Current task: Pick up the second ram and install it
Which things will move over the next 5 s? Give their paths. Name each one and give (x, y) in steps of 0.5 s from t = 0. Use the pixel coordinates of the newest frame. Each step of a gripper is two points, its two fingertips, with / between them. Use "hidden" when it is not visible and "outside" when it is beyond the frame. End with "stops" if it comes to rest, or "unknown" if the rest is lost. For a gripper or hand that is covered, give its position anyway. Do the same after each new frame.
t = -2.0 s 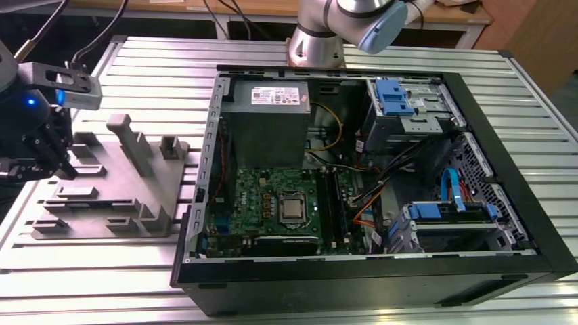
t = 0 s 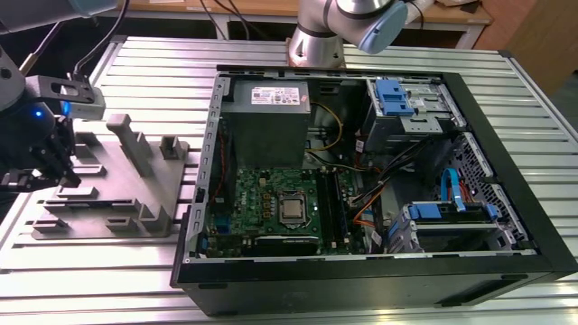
gripper: (75, 194)/(75, 194) (77, 197)/(77, 197) (78, 199)/(78, 199) (79, 201)/(79, 201) (80, 203)/(80, 203) (82, 204)/(82, 204) (82, 206)/(82, 206) (83, 206)/(83, 206) (83, 206)/(83, 206) (84, 204)/(82, 209) (86, 200)/(81, 213)

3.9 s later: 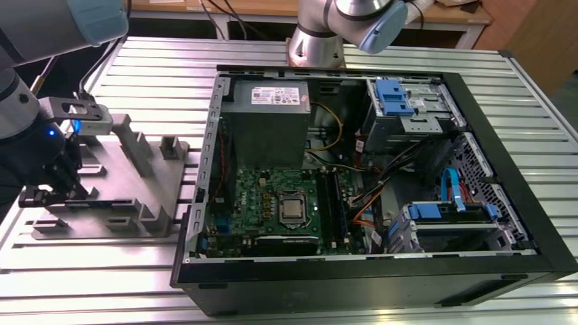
gripper: (83, 206)/(83, 206) (84, 204)/(83, 209) (86, 200)/(81, 213) (87, 201)/(82, 214) stops

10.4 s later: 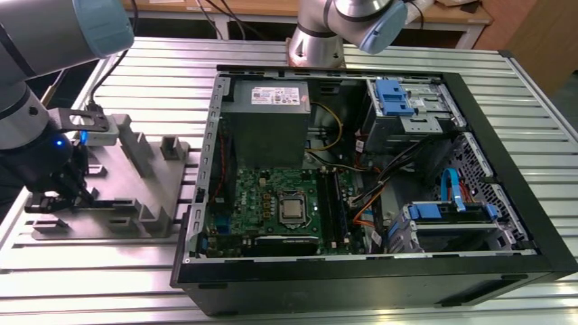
black RAM stick: (91, 205) (91, 204) (90, 204) (89, 203) (87, 201) (84, 199) (82, 196) (79, 194) (77, 190) (75, 187) (73, 183)
gripper: (89, 211)/(89, 211) (89, 211)/(89, 211) (89, 211)/(89, 211) (88, 210)/(88, 210) (86, 208)/(86, 208) (83, 206)/(83, 206) (81, 203)/(81, 203) (78, 201)/(78, 201) (74, 197)/(74, 197) (70, 194)/(70, 194) (67, 190)/(67, 190)

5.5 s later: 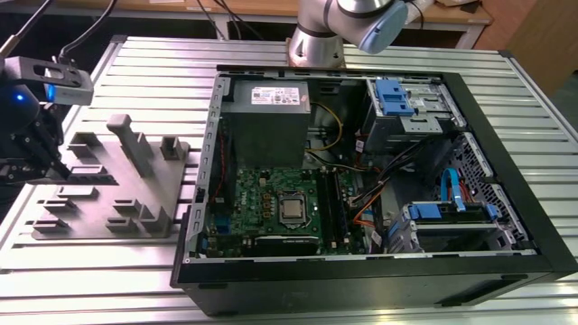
black RAM stick: (70, 180) (67, 177) (63, 172) (59, 168) (55, 164) (51, 159) (47, 154) (42, 149) (38, 143) (33, 137) (29, 132)
gripper: (64, 187)/(64, 187) (60, 184)/(60, 184) (56, 180)/(56, 180) (52, 176)/(52, 176) (47, 172)/(47, 172) (42, 167)/(42, 167) (37, 162)/(37, 162) (32, 157)/(32, 157) (26, 152)/(26, 152) (20, 146)/(20, 146) (14, 140)/(14, 140)

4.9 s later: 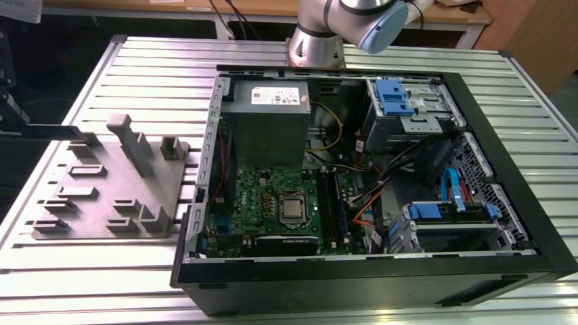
black RAM stick: (30, 133) (28, 130) (25, 128) (23, 125) (25, 124) (32, 124) (39, 124) (46, 124) (56, 124) (66, 124) (76, 124)
gripper: (15, 141)/(15, 141) (8, 135)/(8, 135) (6, 133)/(6, 133) (6, 132)/(6, 132) (9, 132)/(9, 132) (14, 132)/(14, 132) (23, 132)/(23, 132) (32, 132)/(32, 132) (43, 132)/(43, 132) (54, 132)/(54, 132) (66, 132)/(66, 132)

